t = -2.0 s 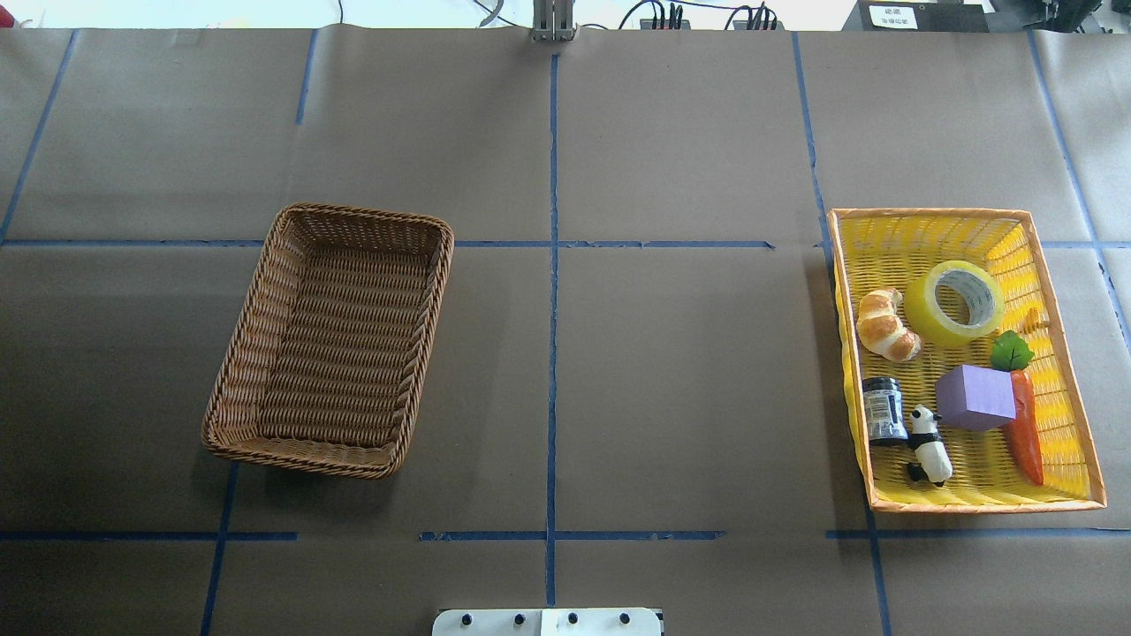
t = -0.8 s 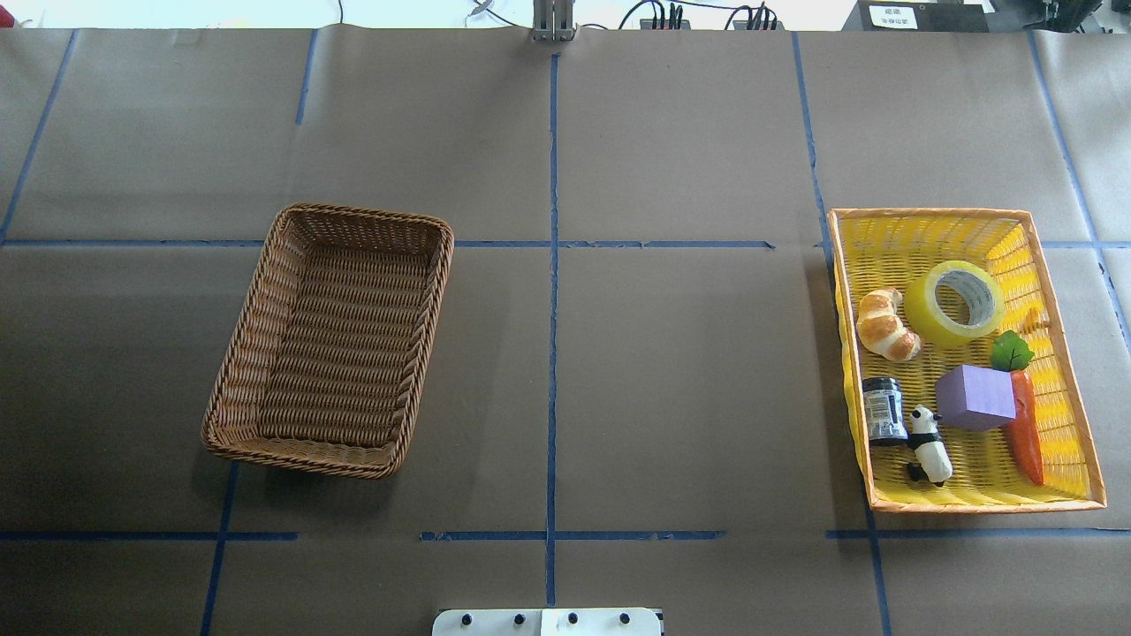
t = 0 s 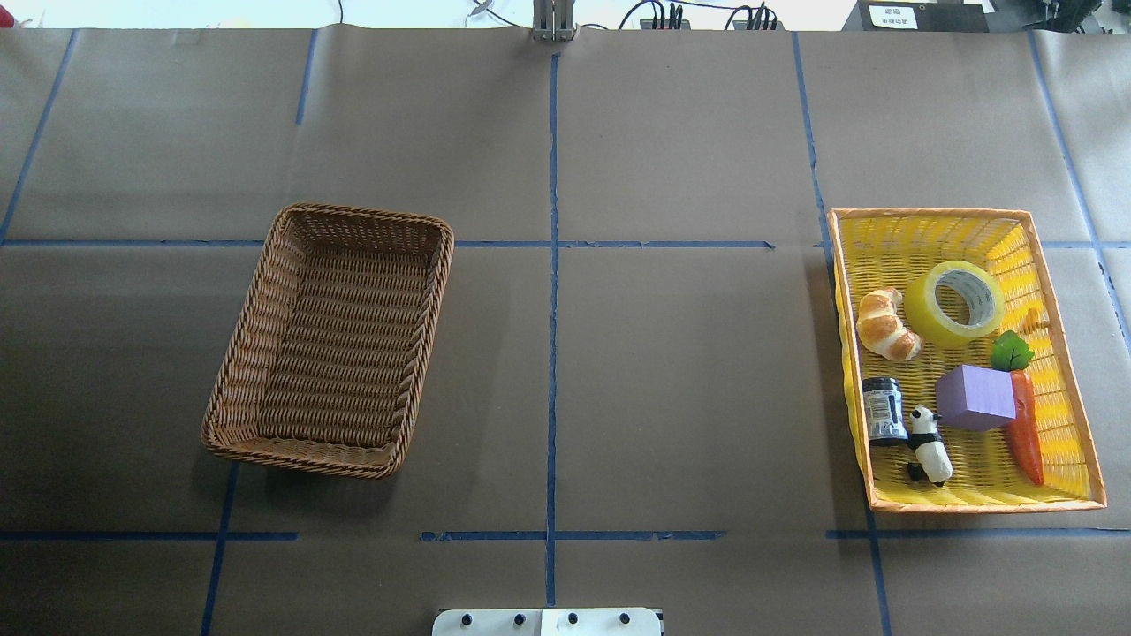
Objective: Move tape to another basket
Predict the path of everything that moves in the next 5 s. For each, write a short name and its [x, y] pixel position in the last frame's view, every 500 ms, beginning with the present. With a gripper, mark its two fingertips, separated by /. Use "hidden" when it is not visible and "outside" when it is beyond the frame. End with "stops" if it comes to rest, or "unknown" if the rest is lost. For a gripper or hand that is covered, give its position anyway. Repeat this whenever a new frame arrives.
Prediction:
yellow tape roll: [954, 302] [954, 302] [954, 302] [954, 302] [954, 302] [954, 302] [954, 302] [954, 302] [954, 300] [949, 288] [936, 254]
robot's right gripper: outside outside outside [1081, 253]/outside [1007, 276]/[1069, 271] [968, 278]/[1027, 271] [953, 293]/[1010, 284] [950, 301]/[1007, 292] [960, 302]/[989, 297] [970, 291]/[982, 289] [988, 265]/[1000, 263]

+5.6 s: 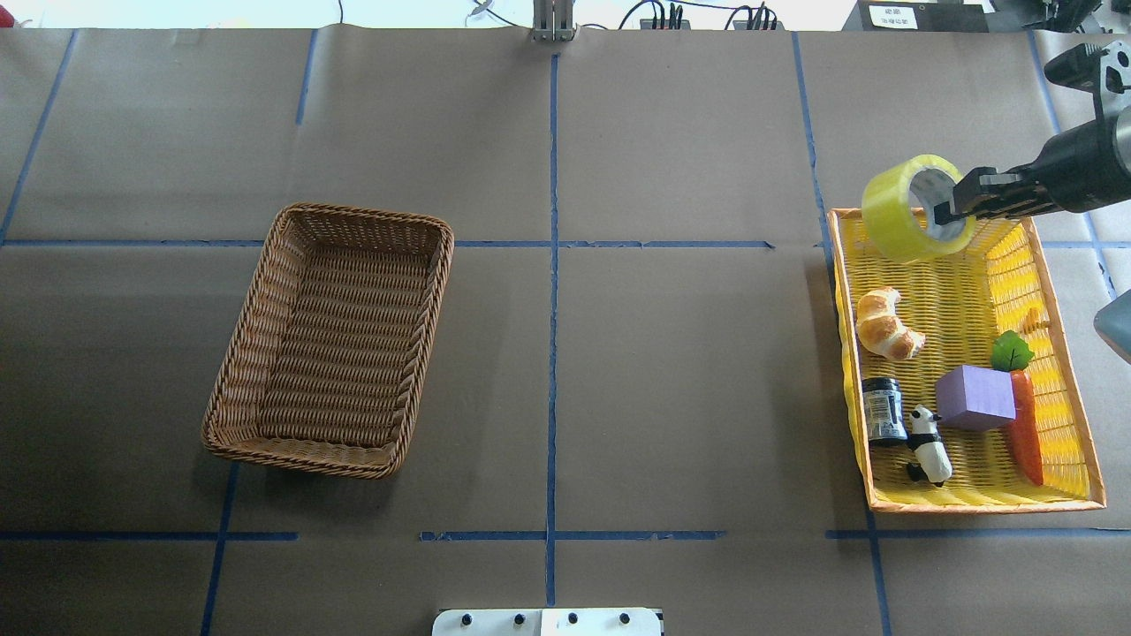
yellow tape roll: [919, 208] [842, 205] [793, 220] [760, 243] [690, 289] [616, 339] [578, 378] [543, 416] [535, 426] stops
robot's left gripper: outside outside/[50, 231] [172, 262]/[225, 227] [286, 271]/[322, 214] [338, 297]/[352, 232] [391, 341]/[380, 270] [425, 341]/[405, 254] [453, 355]/[432, 263] [484, 379]/[462, 287] [490, 385]/[469, 293] [502, 400]/[482, 308]
robot's right gripper: [935, 218]/[947, 220] [854, 221]/[864, 227] [801, 240]/[809, 249] [760, 265]/[765, 275] [724, 301]/[726, 311] [618, 357]/[620, 366] [566, 414]/[569, 422] [547, 437]/[551, 445] [539, 442]/[544, 450] [534, 450]/[538, 458] [531, 447]/[536, 455]

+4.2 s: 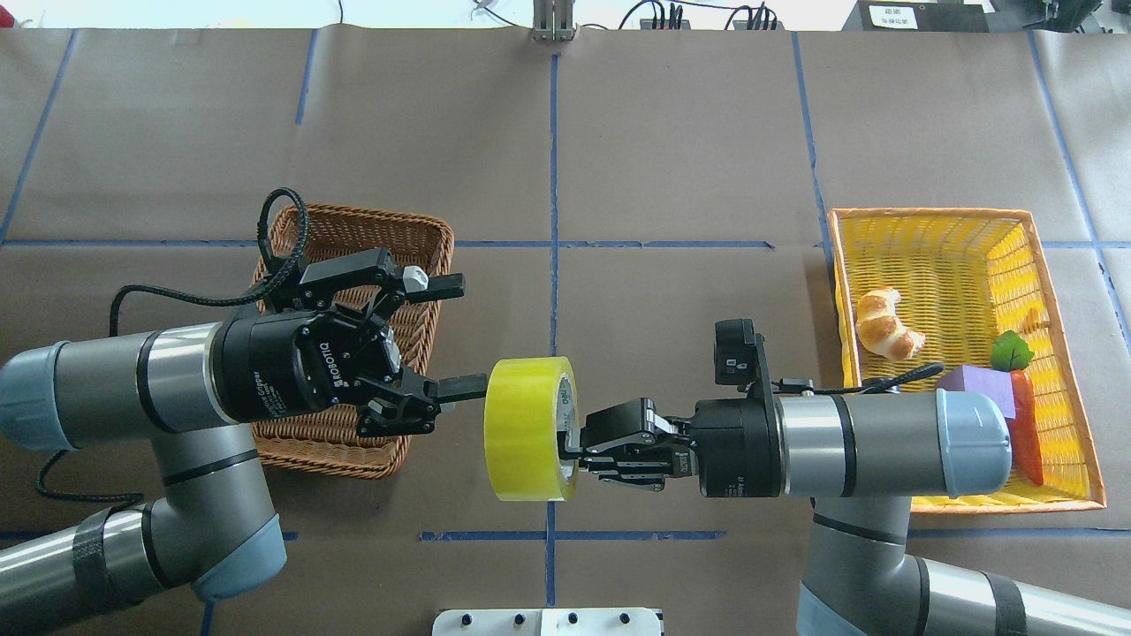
yellow tape roll: [532, 429] [528, 428] [525, 431] [522, 436] [521, 438] [517, 430] [517, 424] [502, 422] [455, 397] [396, 343] [377, 315]
robot's left gripper: [487, 380]/[465, 288] [496, 393]/[475, 301] [513, 405]/[491, 312] [521, 410]/[499, 318] [528, 404]/[511, 332] [533, 395]/[523, 350] [532, 386]/[526, 362] [528, 384]/[524, 364] [463, 366]/[457, 346] [416, 308]/[414, 290] [400, 280]/[405, 265]
robot's right gripper: [536, 446]/[541, 454] [532, 449]/[537, 457] [530, 449]/[534, 457] [527, 454]/[532, 463] [526, 455]/[531, 464] [526, 455]/[530, 464] [528, 444]/[543, 472] [535, 433]/[555, 473] [557, 428]/[571, 467] [585, 350]/[609, 384] [606, 310]/[661, 326]

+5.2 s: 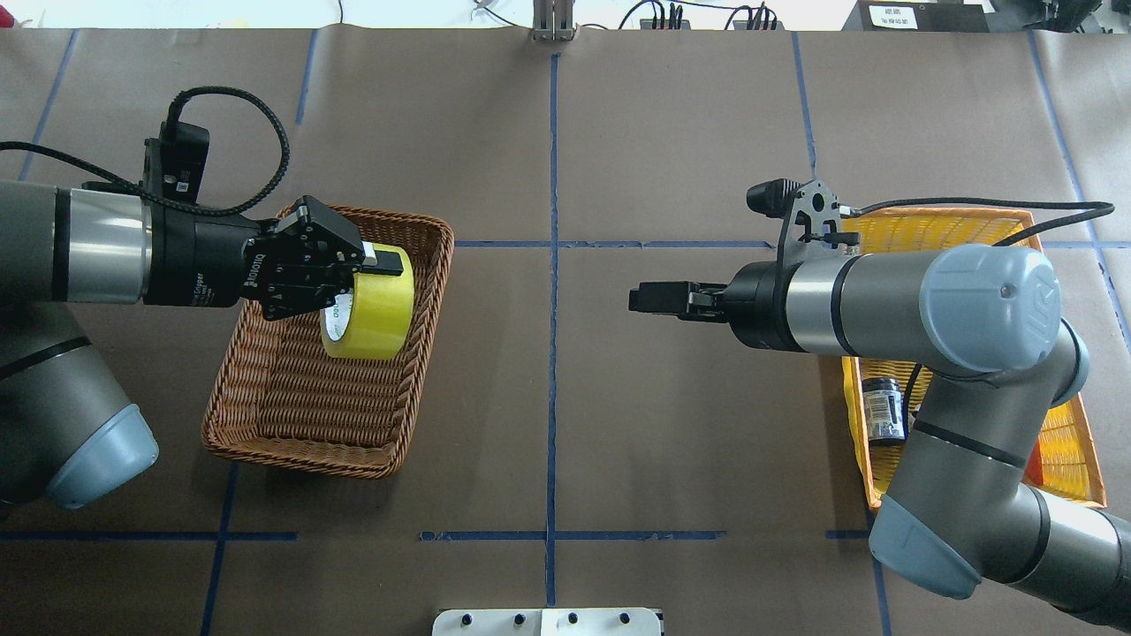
yellow tape roll: [368, 302] [355, 320] [341, 337] [328, 355] stops
robot's left gripper: [393, 278]/[400, 266] [363, 289]/[375, 282] [367, 354]/[381, 352] [360, 357]/[375, 356] [354, 349]/[369, 349] [303, 324]/[368, 327] [216, 270]/[290, 278] [57, 243]/[129, 255] outside outside outside
robot's right gripper: [635, 300]/[698, 307] [712, 278]/[782, 273] [783, 261]/[853, 245] [847, 236]/[916, 223] [874, 229]/[944, 216] [911, 220]/[979, 204] [1010, 210]/[1076, 186] outside outside outside outside

